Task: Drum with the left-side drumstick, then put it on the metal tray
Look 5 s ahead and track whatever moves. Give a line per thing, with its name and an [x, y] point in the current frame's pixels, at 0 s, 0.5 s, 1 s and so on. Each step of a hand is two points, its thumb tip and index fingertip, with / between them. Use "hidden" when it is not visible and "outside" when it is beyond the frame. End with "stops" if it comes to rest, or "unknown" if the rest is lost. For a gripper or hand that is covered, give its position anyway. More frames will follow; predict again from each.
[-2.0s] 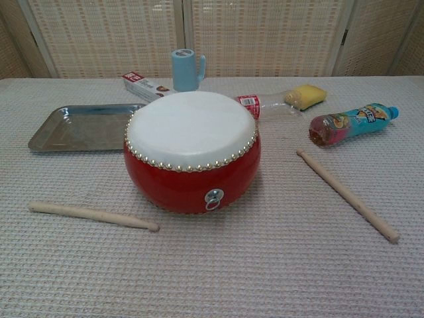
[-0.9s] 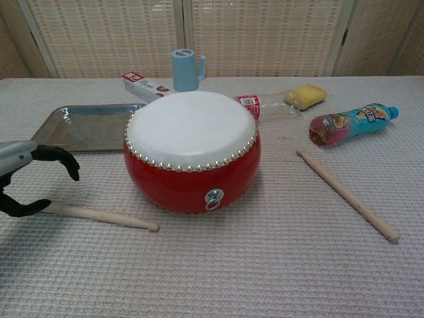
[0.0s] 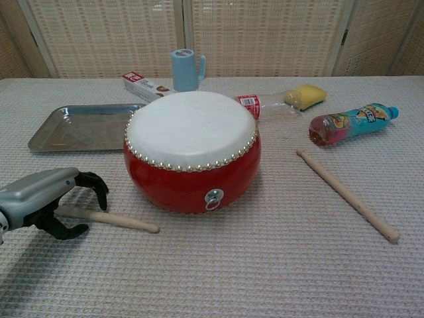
wooden drumstick: [93, 216] [91, 217] [80, 209] [42, 164] [23, 157] [21, 165] [28, 155] [40, 140] stops
five-fingered robot hand: [87, 227]/[105, 209] [91, 224]/[105, 215] [89, 221]/[97, 212] [51, 178]/[69, 168] [19, 139]/[46, 140] [7, 128]/[36, 136] [40, 135]/[43, 119] [83, 144]/[85, 128] [86, 138]/[77, 127] [88, 137]/[72, 128] [87, 138]/[67, 131]

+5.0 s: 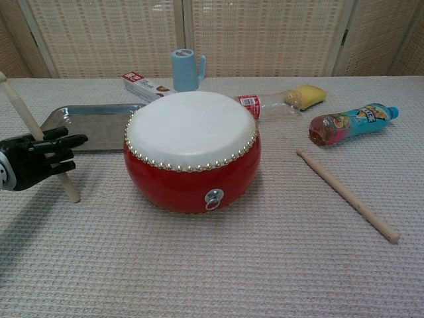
wooden drumstick: [40, 140] [35, 138] [28, 136] [29, 146] [28, 144] [14, 103] [64, 85] [81, 85] [75, 75] [91, 83] [116, 97]
five-fingered robot hand: [87, 138]/[67, 131] [82, 140]/[61, 134] [76, 140]/[54, 133] [77, 155]/[72, 153] [76, 159]/[78, 160] [56, 131]/[58, 130] [78, 111]/[81, 109] [92, 113]/[93, 110] [93, 101]/[87, 87] [103, 102]/[98, 97] [119, 115]/[121, 108]

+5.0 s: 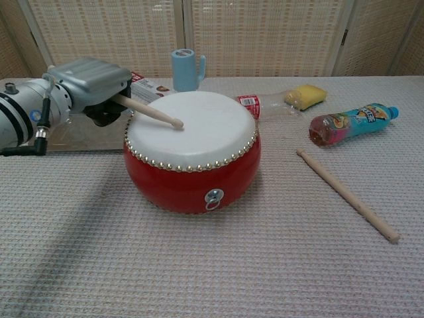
wooden drumstick: [116, 97] [122, 93] [127, 72] [128, 83] [128, 73] [126, 78] [124, 67] [124, 94] [125, 94] [111, 85] [78, 77]
five-fingered robot hand: [119, 115]/[121, 108] [125, 110]/[127, 102] [133, 92]/[131, 83] [131, 100]/[132, 92] [132, 93]/[130, 84] [129, 97]/[128, 89] [129, 87]/[127, 78] [127, 111]/[128, 103] [127, 111]/[126, 103] [116, 103]/[114, 95] [83, 96]/[81, 87]

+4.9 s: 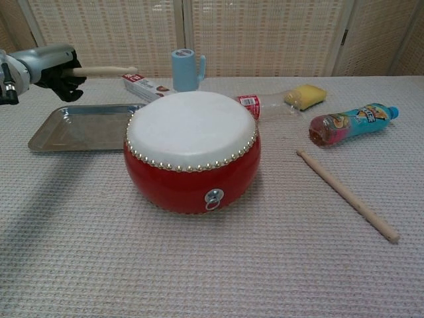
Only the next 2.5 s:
wooden drumstick: [76, 72] [85, 97] [94, 97] [106, 118] [114, 116] [115, 116]
five-fingered robot hand: [82, 92]/[79, 82] [87, 113]/[87, 105] [96, 109]/[108, 106] [96, 116]/[111, 84] [86, 100]/[98, 59] outside

